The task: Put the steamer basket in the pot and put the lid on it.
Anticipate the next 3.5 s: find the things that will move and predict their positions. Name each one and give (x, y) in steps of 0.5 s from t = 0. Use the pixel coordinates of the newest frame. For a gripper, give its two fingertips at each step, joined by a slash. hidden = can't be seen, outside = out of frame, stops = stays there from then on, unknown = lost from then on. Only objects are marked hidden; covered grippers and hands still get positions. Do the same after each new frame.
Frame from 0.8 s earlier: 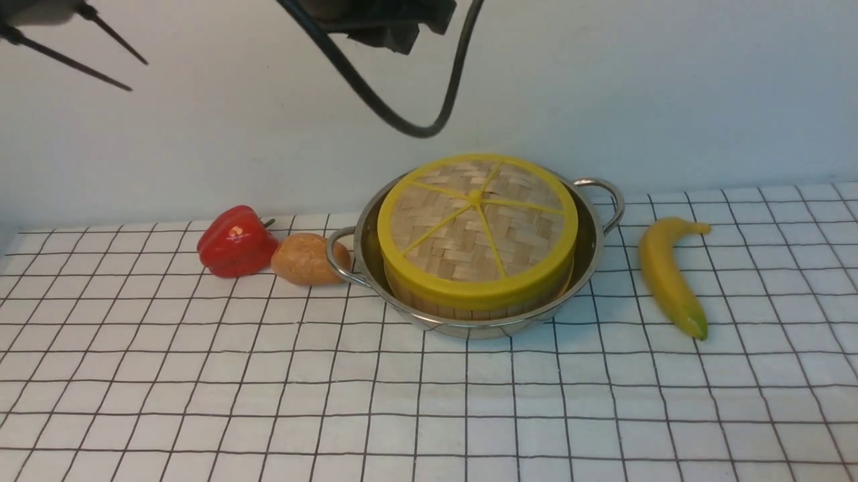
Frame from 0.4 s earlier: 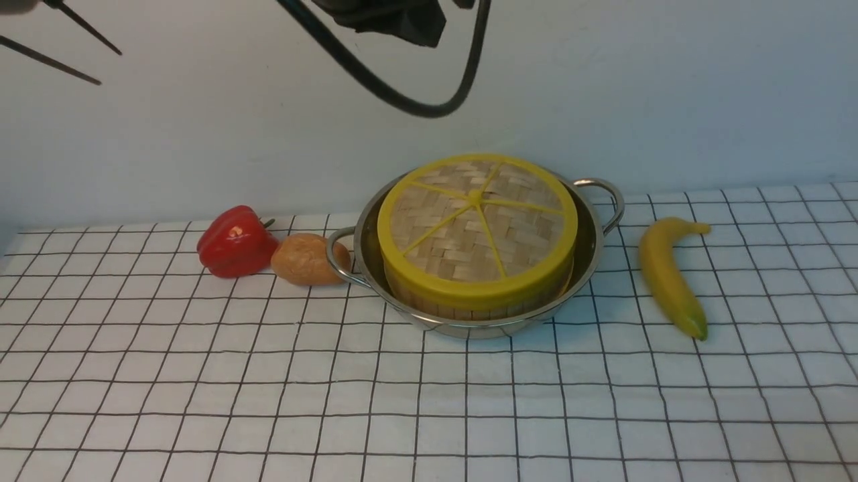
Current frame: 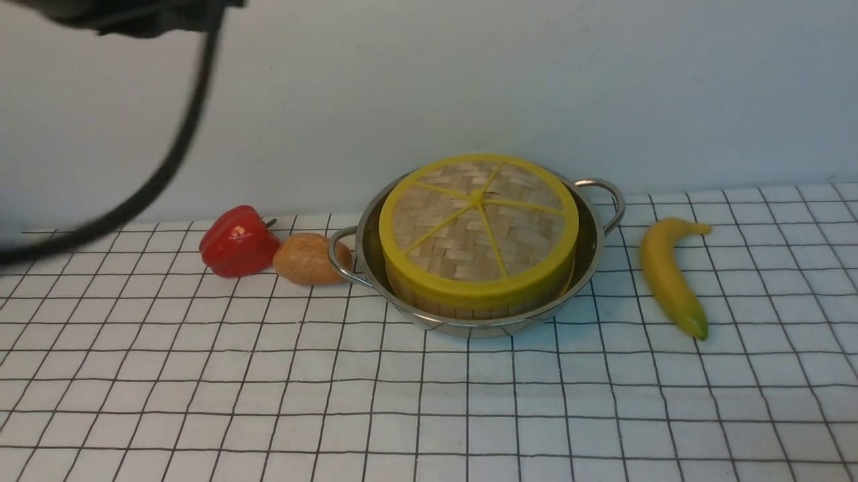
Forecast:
robot's left gripper: outside/(191, 0) (15, 363)/(23, 363) outside outside outside stops

